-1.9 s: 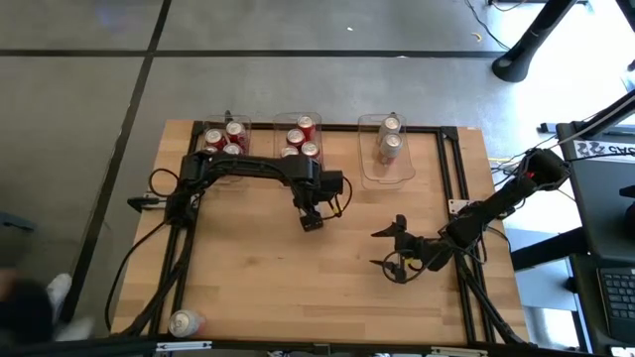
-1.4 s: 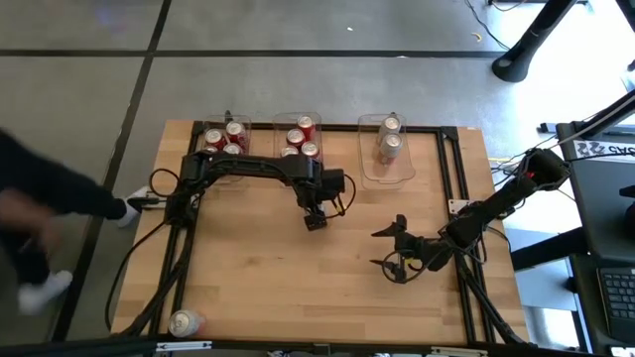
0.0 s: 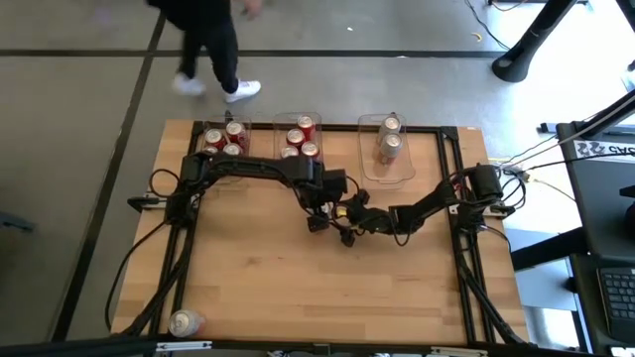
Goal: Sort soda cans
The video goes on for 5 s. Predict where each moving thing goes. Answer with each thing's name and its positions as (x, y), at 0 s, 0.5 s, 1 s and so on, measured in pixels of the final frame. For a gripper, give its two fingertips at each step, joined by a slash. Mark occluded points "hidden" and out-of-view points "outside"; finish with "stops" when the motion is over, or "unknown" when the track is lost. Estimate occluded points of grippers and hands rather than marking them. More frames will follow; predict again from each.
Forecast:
silver soda can: (323, 207) (322, 215) hidden hidden hidden hidden (321, 228) stops
robot's left gripper: (316, 203)/(320, 221) (314, 209)/(317, 228) (318, 206)/(321, 226) (319, 215)/(320, 236) (319, 215)/(321, 236) (319, 214)/(321, 235) (314, 210)/(316, 235) (293, 203)/(297, 232) (270, 217)/(273, 245) (273, 224)/(275, 250) (274, 224)/(275, 250)
robot's right gripper: (329, 222)/(337, 203) (330, 224)/(337, 204) (330, 225)/(337, 206) (342, 229)/(349, 208) (343, 228)/(351, 207) (343, 228)/(350, 207) (343, 228)/(350, 208) (342, 232)/(349, 211) (331, 237)/(336, 214) (315, 230)/(321, 208) (313, 234)/(318, 213)

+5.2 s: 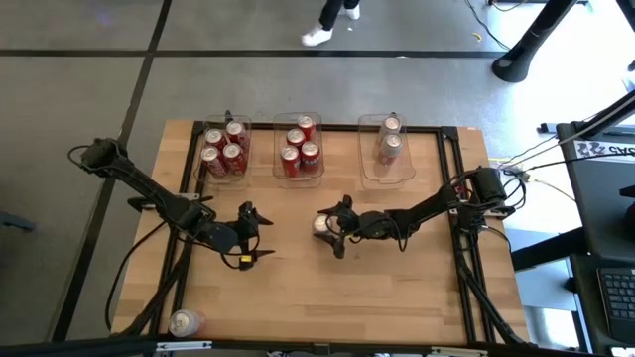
silver soda can: (322, 226) (342, 205) (373, 172) (391, 158) (397, 162) stops
robot's left gripper: (274, 224)/(275, 250) (274, 224)/(275, 250) (274, 224)/(275, 250) (274, 224)/(275, 250) (274, 224)/(275, 250) (274, 224)/(275, 250) (274, 225)/(277, 250) (291, 221)/(288, 252) (256, 240)/(256, 267) (212, 293)/(219, 317) (189, 301)/(204, 322)
robot's right gripper: (313, 234)/(318, 213) (322, 223)/(326, 204) (364, 166)/(377, 151) (382, 152)/(397, 143) (390, 158)/(405, 152) (389, 161)/(407, 154) (382, 156)/(399, 146) (371, 171)/(379, 155) (366, 188)/(373, 170) (358, 192)/(366, 174) (354, 194)/(362, 175)

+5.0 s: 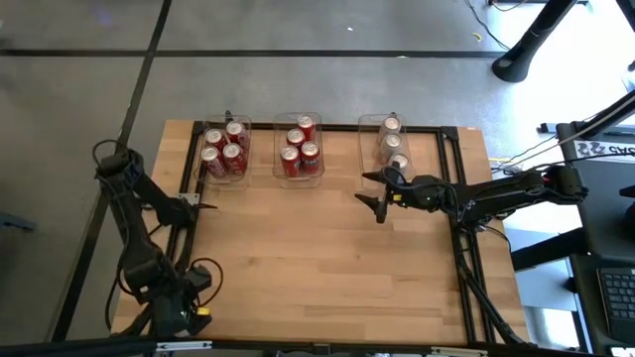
robot's left gripper: (189, 301)/(204, 322) (182, 308)/(198, 329) (178, 312)/(194, 334) (179, 304)/(183, 332) (184, 303)/(182, 333) (190, 298)/(188, 327) (188, 299)/(190, 320) (228, 267)/(232, 286) (289, 228)/(292, 246) (316, 227)/(319, 244) (325, 227)/(327, 244)
robot's right gripper: (354, 194)/(362, 175) (354, 195)/(362, 176) (355, 195)/(362, 176) (355, 196)/(362, 177) (355, 196)/(362, 177) (355, 197)/(362, 178) (356, 198)/(363, 178) (356, 202)/(362, 182) (359, 228)/(360, 207) (350, 244)/(351, 227) (338, 239)/(338, 238)

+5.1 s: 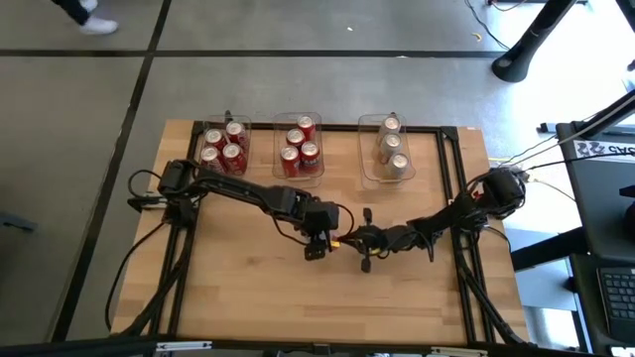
silver soda can: hidden hidden (338, 231) (336, 230) (332, 229) (332, 234) (323, 238) stops
robot's left gripper: (325, 226)/(326, 244) (326, 227)/(327, 244) (333, 224)/(334, 245) (332, 224)/(334, 245) (322, 228)/(324, 246) (319, 232)/(321, 251) (315, 236)/(317, 255) (314, 234)/(316, 253) (312, 228)/(314, 248) (309, 226)/(312, 246) (279, 216)/(284, 238)
robot's right gripper: (337, 240)/(338, 238) (338, 241)/(338, 241) (339, 242)/(339, 242) (339, 241)/(339, 241) (335, 242)/(335, 242) (331, 242)/(331, 242) (330, 242)/(330, 242) (331, 240)/(331, 240) (332, 240)/(332, 240) (336, 249)/(336, 234) (315, 242)/(319, 217)

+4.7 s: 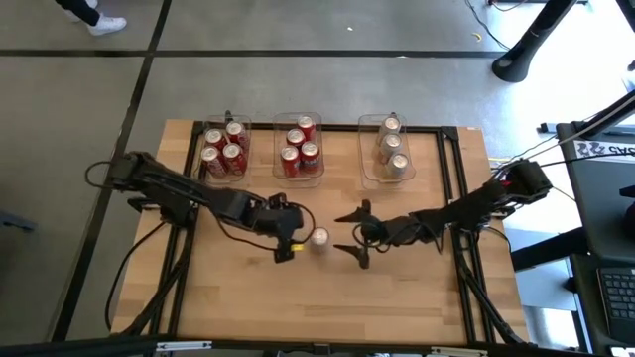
silver soda can: (319, 239) (319, 239) (320, 239) (326, 229) (352, 173) (367, 132) stops
robot's left gripper: (299, 222)/(302, 242) (269, 223)/(274, 244) (256, 228)/(264, 246) (256, 227)/(264, 246) (259, 229)/(266, 248) (265, 230)/(271, 249) (266, 227)/(272, 247) (268, 229)/(274, 249) (268, 229)/(274, 249) (268, 229)/(274, 249) (276, 227)/(279, 241)
robot's right gripper: (333, 244)/(335, 220) (312, 243)/(316, 219) (311, 246)/(315, 223) (311, 243)/(314, 225) (340, 172)/(354, 156) (359, 122)/(375, 113) (358, 120)/(374, 113) (358, 126)/(374, 121) (355, 129)/(376, 121) (360, 121)/(381, 113) (344, 161)/(352, 146)

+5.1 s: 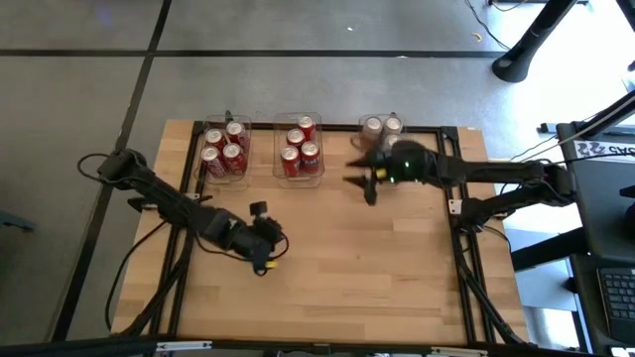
robot's left gripper: (281, 228)/(282, 237) (291, 225)/(291, 225) (278, 216)/(278, 216) (268, 208)/(268, 208) (261, 207)/(260, 207) (251, 199)/(251, 200) stops
robot's right gripper: (343, 175)/(347, 162) (351, 227)/(350, 225) (370, 217)/(370, 217) (385, 217)/(384, 216) (388, 212)/(388, 211) (396, 207)/(396, 206) stops

